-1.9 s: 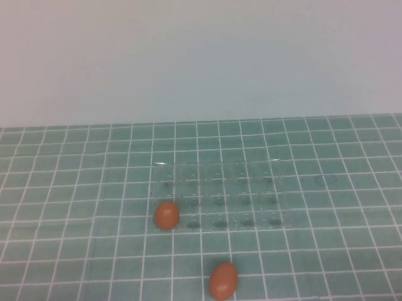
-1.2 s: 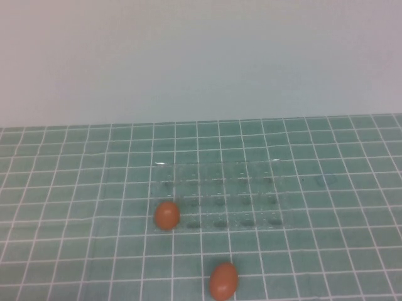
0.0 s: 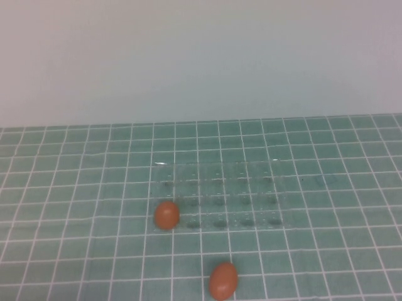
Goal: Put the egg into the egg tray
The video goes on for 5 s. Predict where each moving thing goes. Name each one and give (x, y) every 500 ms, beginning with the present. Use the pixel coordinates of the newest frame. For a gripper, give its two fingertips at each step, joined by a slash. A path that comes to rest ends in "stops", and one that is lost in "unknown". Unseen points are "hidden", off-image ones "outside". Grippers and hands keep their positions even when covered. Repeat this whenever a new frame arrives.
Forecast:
robot's right gripper: outside outside outside outside outside (278, 210)/(278, 210) (229, 229)/(250, 230) (198, 282)/(235, 288) (210, 275)/(246, 280) (207, 279)/(241, 284) (209, 284)/(237, 287)

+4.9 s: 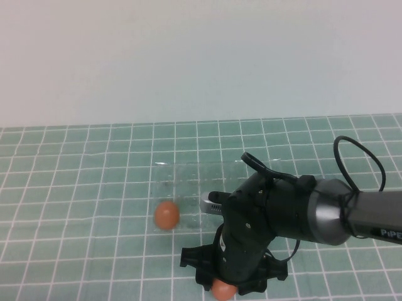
brown egg: (224, 282) (228, 284) (229, 284) (223, 231) (218, 179) (224, 147) (246, 145) (234, 157) (221, 168) (202, 188) (194, 193)
robot's right gripper: (208, 284)/(238, 287) (213, 288)/(238, 288) (213, 289)/(238, 288) (224, 254)/(246, 246) (205, 197)/(226, 185) (215, 135)/(240, 124) (228, 158)/(251, 145) (222, 157)/(243, 144) (204, 174)/(223, 162) (185, 197)/(202, 182) (178, 199)/(194, 186)

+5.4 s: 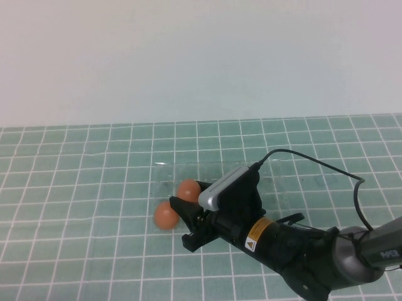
brown egg: (189, 193) (195, 196) (195, 197) (202, 208) stops
brown egg: (166, 215) (168, 214) (169, 214) (175, 212) stops
clear plastic egg tray: (219, 196) (220, 194) (221, 193) (227, 187) stops
robot's right gripper: (176, 200)/(192, 187) (181, 202)/(198, 191) (182, 203)/(199, 192) (182, 200)/(205, 187) (188, 188)/(194, 184) (240, 122)/(240, 122) (332, 161)/(332, 161) (360, 144)/(360, 144) outside outside outside

